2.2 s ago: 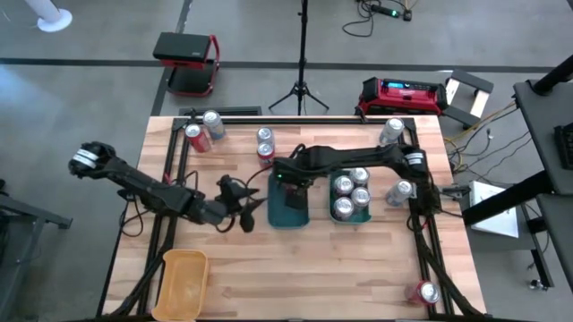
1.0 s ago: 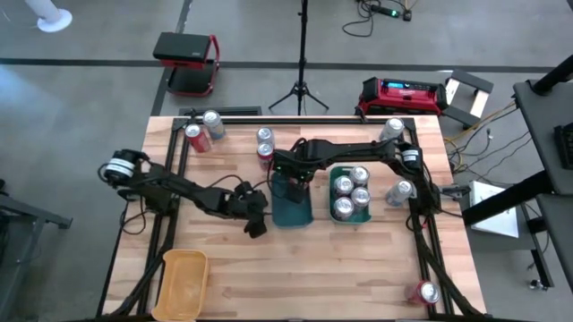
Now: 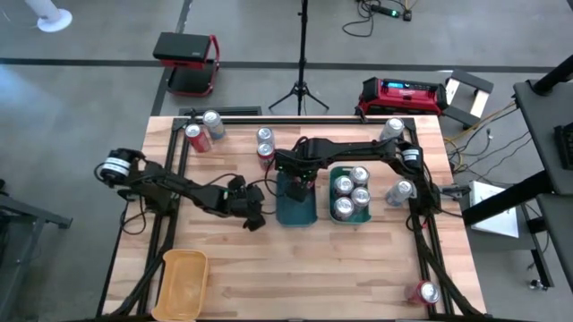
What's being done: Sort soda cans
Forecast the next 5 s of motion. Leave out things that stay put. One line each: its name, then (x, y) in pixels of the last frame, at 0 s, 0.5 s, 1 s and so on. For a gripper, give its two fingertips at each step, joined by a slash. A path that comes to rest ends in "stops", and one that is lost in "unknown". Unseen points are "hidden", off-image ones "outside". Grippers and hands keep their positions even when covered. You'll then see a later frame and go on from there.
left gripper: (263, 209)/(270, 213) (261, 200)/(266, 210) (259, 190)/(262, 207) (260, 184)/(262, 201) (250, 162)/(266, 175) (254, 157)/(270, 169) (257, 152)/(273, 164) (260, 149)/(278, 160) (262, 148)/(280, 157) (262, 147)/(280, 155) (260, 144)/(278, 152)
right gripper: (304, 191)/(304, 174) (304, 192)/(304, 172) (304, 192)/(304, 170) (303, 188)/(303, 165) (312, 206)/(316, 182) stops

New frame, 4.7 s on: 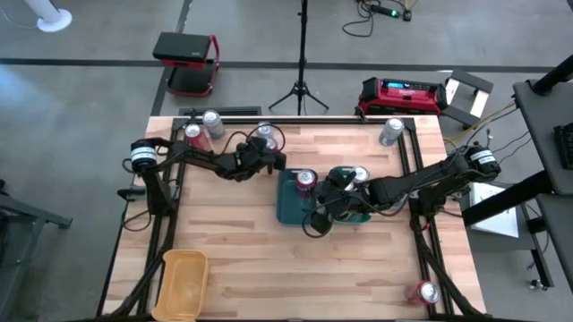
red soda can: (270, 149) (268, 147) (265, 147) (266, 167) (281, 191) (292, 192) stops
left gripper: (261, 146)/(279, 154) (259, 143)/(277, 151) (257, 142)/(275, 153) (260, 160)/(278, 174) (277, 182)/(289, 200) (287, 183)/(299, 200) (287, 182)/(299, 200) (286, 181)/(299, 200) (277, 182)/(291, 202) (263, 191)/(270, 208) (273, 205)/(275, 221)
right gripper: (310, 208)/(316, 186) (310, 208)/(316, 186) (310, 210)/(316, 187) (309, 219)/(316, 195) (309, 235)/(317, 210) (312, 240)/(318, 215) (313, 240)/(318, 215) (313, 240)/(319, 215) (307, 247)/(312, 224) (317, 244)/(318, 225) (334, 245)/(338, 227)

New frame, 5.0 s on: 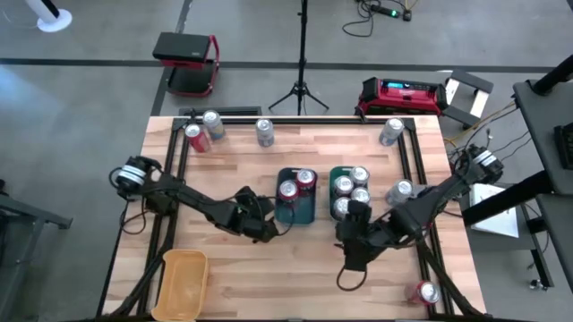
red soda can: (423, 292) (423, 292) (423, 292) (423, 292) (423, 292) (423, 292) (422, 293) (422, 293) hidden hidden (364, 270)
left gripper: (273, 205)/(275, 221) (272, 208)/(277, 226) (271, 211)/(280, 231) (281, 224)/(290, 246) (307, 252)/(313, 276) (322, 268)/(326, 291) (311, 265)/(319, 286) (309, 262)/(318, 284) (302, 254)/(312, 277) (290, 247)/(299, 270) (273, 243)/(277, 263)
right gripper: (334, 245)/(338, 227) (346, 253)/(348, 234) (357, 262)/(358, 242) (374, 274)/(374, 253) (398, 291)/(399, 270) (415, 301)/(415, 280) (415, 302)/(415, 283) (414, 301)/(415, 284) (411, 299)/(412, 281) (396, 292)/(397, 275) (360, 279)/(361, 261)

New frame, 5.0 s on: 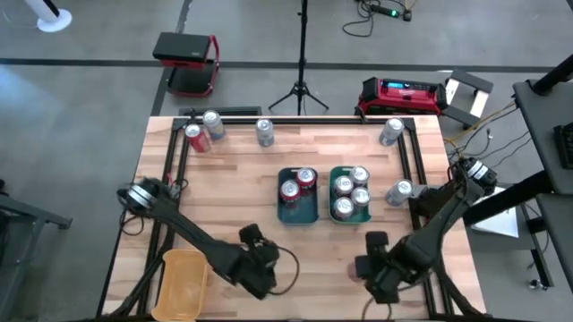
red soda can: (364, 270) hidden hidden hidden hidden hidden hidden hidden (308, 205) hidden hidden
left gripper: (273, 243)/(277, 263) (270, 235)/(274, 257) (267, 228)/(272, 252) (265, 228)/(271, 254) (265, 225)/(271, 249) (268, 227)/(274, 250) (268, 226)/(275, 249) (270, 225)/(277, 248) stops
right gripper: (360, 279)/(361, 261) (332, 262)/(334, 245) (306, 247)/(310, 231) (294, 241)/(302, 227) (295, 240)/(302, 226) (299, 238)/(307, 224) (299, 239)/(307, 225) (303, 229)/(308, 213) (306, 213)/(307, 195) stops

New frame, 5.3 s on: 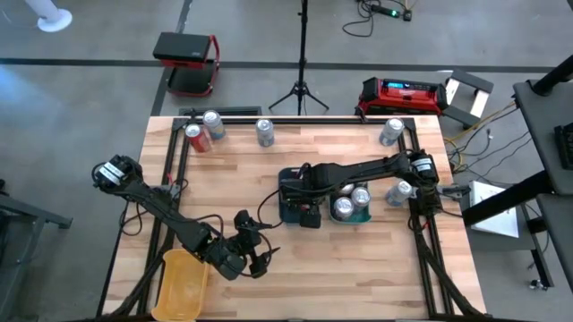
left gripper: (272, 225)/(280, 248) (271, 225)/(279, 247) (270, 222)/(279, 244) (267, 218)/(277, 237) (262, 215)/(273, 228) (260, 215)/(271, 224) (260, 215)/(271, 224) (252, 203)/(265, 219) (237, 183)/(250, 201) (217, 163)/(229, 173) (204, 148)/(217, 154)
right gripper: (304, 209)/(305, 192) (304, 210)/(305, 191) (304, 212)/(305, 191) (304, 221)/(306, 204) (300, 221)/(305, 209) (297, 218)/(302, 207) (295, 217)/(301, 207) (296, 216)/(301, 205) (304, 213)/(308, 198) (318, 212)/(320, 192) (320, 219)/(320, 198)

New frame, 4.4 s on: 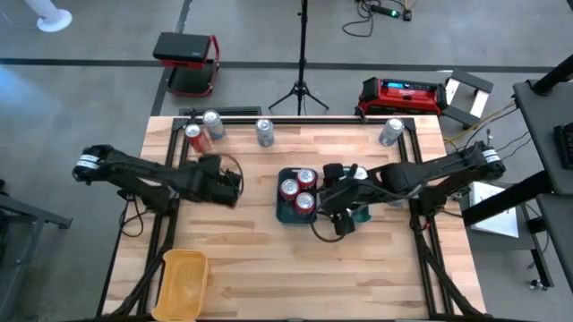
left gripper: (219, 165)/(231, 177) (206, 151)/(219, 158) (193, 136)/(207, 138) (187, 132)/(203, 131) (187, 135)/(205, 131) (190, 138)/(210, 135) (188, 132)/(210, 135) (186, 132)/(209, 135) (187, 133)/(208, 137) stops
right gripper: (318, 211)/(320, 191) (319, 217)/(320, 196) (321, 224)/(320, 202) stops

